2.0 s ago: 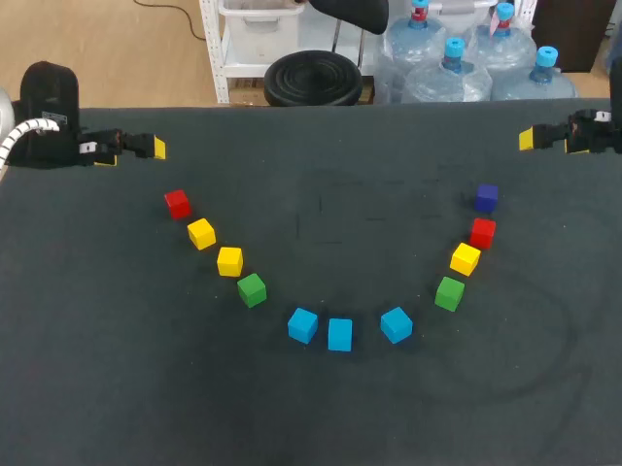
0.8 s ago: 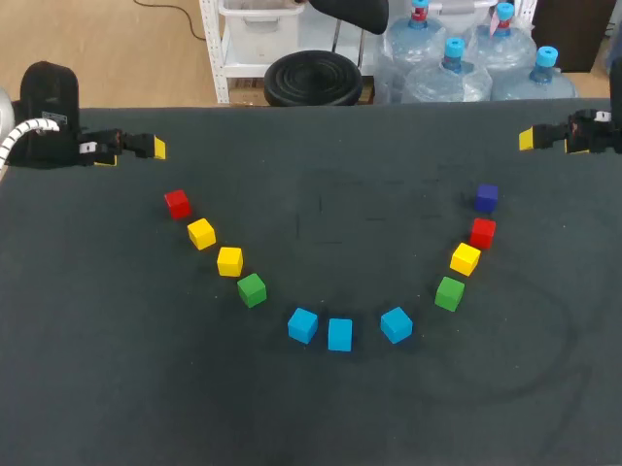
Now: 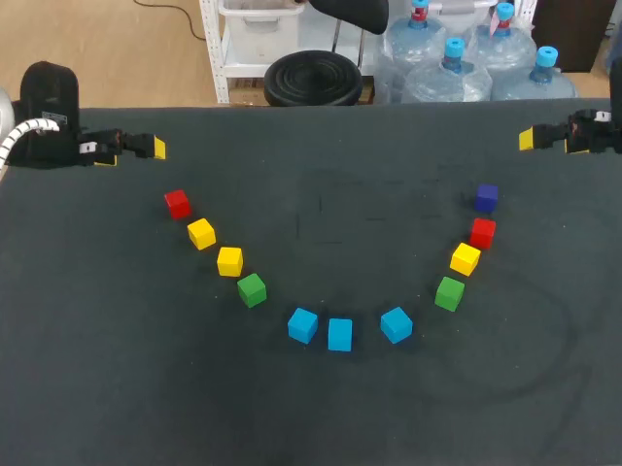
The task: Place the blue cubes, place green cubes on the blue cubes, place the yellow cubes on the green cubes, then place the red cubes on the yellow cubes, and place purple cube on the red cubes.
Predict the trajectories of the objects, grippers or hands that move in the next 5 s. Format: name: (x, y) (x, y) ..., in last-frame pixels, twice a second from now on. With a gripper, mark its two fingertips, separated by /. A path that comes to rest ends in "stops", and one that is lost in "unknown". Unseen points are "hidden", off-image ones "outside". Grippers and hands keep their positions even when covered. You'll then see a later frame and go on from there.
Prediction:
right gripper: (520, 144)/(520, 139) (520, 144)/(520, 139) (503, 188)/(502, 163) (486, 232)/(484, 187) (466, 265)/(459, 209) (442, 282)/(422, 228) (419, 299)/(385, 247) (421, 338)/(380, 289) (418, 357)/(380, 307) (418, 357)/(382, 306) (407, 343)/(385, 310)

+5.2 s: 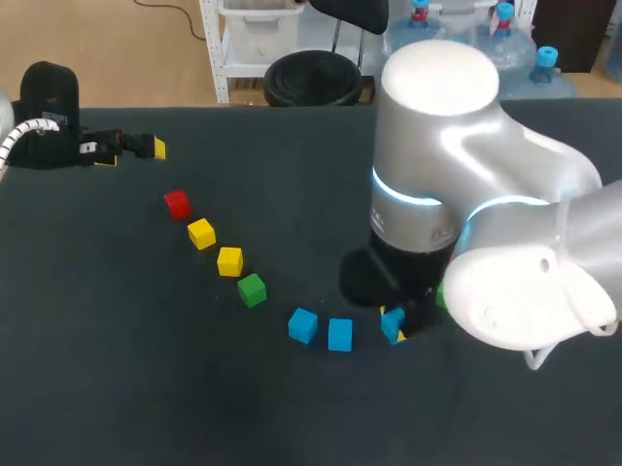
light blue cube: (396, 326) (399, 311) (370, 269) (371, 259) (373, 250) stops
right gripper: (403, 338)/(387, 312) (405, 320)/(392, 295) (373, 278)/(367, 252) (375, 267)/(369, 243) (376, 257)/(370, 234) (376, 252)/(370, 229) (373, 253)/(369, 231) (370, 255)/(366, 228) (363, 258)/(356, 219) (355, 290)/(349, 243) (348, 336)/(344, 286)

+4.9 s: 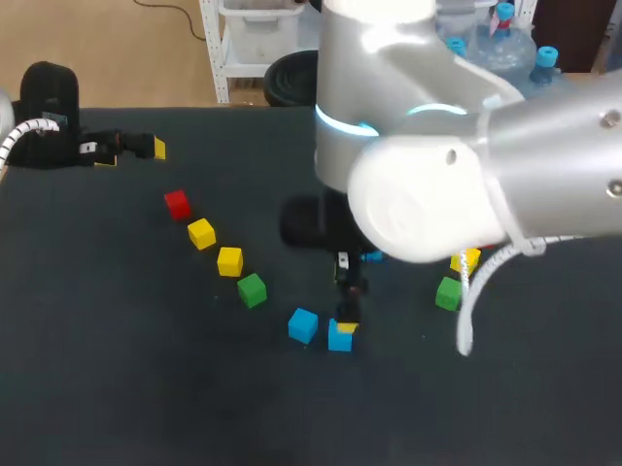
light blue cube: (340, 335) (340, 335) (339, 324) (339, 314) (344, 294) (348, 273) (345, 257) (348, 257) (347, 252) stops
right gripper: (347, 331)/(343, 281) (351, 355)/(347, 308) (347, 342)/(344, 303) (343, 328)/(340, 299) (347, 305)/(343, 280) (352, 284)/(347, 259) (349, 267)/(345, 243) (351, 268)/(347, 244) (350, 264)/(347, 240) stops

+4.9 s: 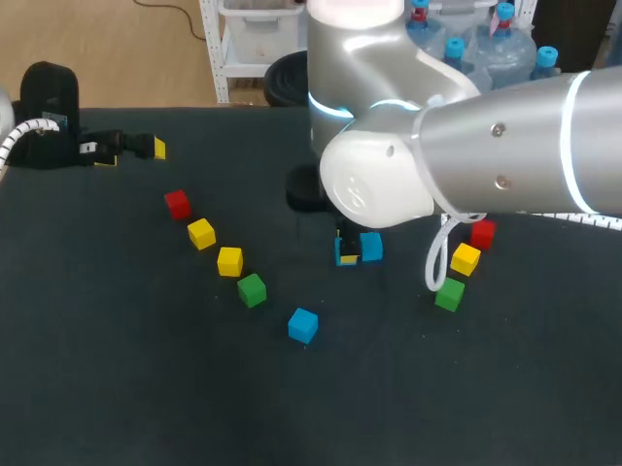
left gripper: (165, 152)/(165, 148) (165, 152)/(165, 148) (165, 152)/(165, 148) (165, 152)/(165, 148) (165, 152)/(165, 148) (165, 152)/(165, 148) (165, 152)/(165, 148) (165, 152)/(165, 148) (176, 162)/(176, 157) (227, 208)/(229, 203) (256, 252)/(258, 235)
right gripper: (349, 262)/(346, 238) (346, 257)/(343, 234) (348, 265)/(345, 227) (341, 255)/(336, 212) (349, 242)/(336, 195) (378, 242)/(356, 186) (417, 217)/(399, 153) (427, 214)/(413, 148) (429, 217)/(417, 150) stops

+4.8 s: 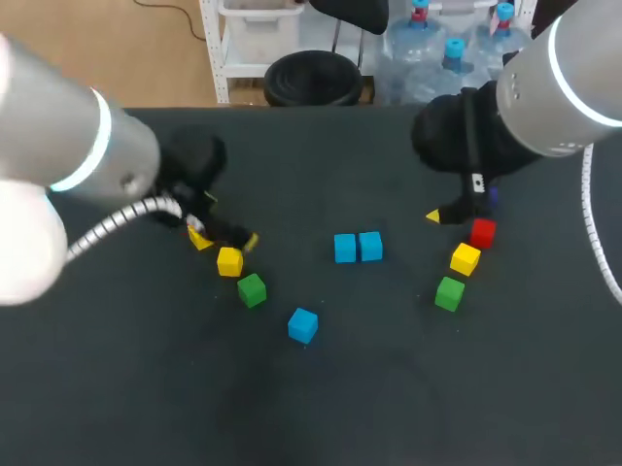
light blue cube: (303, 325) (303, 325) (303, 325) (303, 325) (303, 325) (303, 325) (302, 321) (301, 316) (295, 303) (296, 282) (303, 258)
left gripper: (252, 246)/(255, 241) (263, 262)/(264, 226) (276, 280)/(276, 222) (295, 307)/(301, 255) (292, 328)/(296, 272) (294, 345)/(302, 289) (293, 339)/(300, 294) (291, 330)/(297, 297) (285, 315)/(290, 290) (288, 294)/(291, 269) (295, 269)/(298, 246)

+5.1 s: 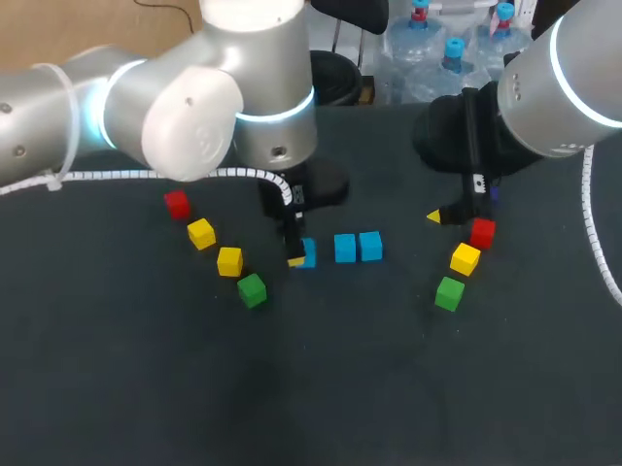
light blue cube: (304, 253) (310, 253) (315, 253) stops
left gripper: (296, 264)/(299, 241) (302, 263)/(305, 240) (308, 263)/(310, 240) (313, 263)/(315, 239) (313, 267)/(314, 235) (314, 271)/(313, 231) (314, 262)/(314, 240) (315, 258)/(315, 237) (314, 268)/(314, 229) stops

